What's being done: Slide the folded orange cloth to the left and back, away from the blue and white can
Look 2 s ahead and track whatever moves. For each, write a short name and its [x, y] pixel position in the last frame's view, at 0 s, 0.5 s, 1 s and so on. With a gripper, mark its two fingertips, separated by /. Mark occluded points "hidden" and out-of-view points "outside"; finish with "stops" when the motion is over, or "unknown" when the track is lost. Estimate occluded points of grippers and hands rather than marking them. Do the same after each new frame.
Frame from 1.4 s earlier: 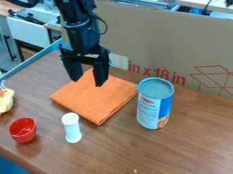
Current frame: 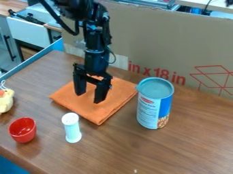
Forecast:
folded orange cloth: [95, 96] [95, 93] [66, 84] [58, 78] [56, 78]
black robot gripper: [80, 94]/[98, 102] [82, 94]/[99, 102] [54, 86]/[72, 92] [46, 81]/[64, 86] [43, 81]/[61, 87]

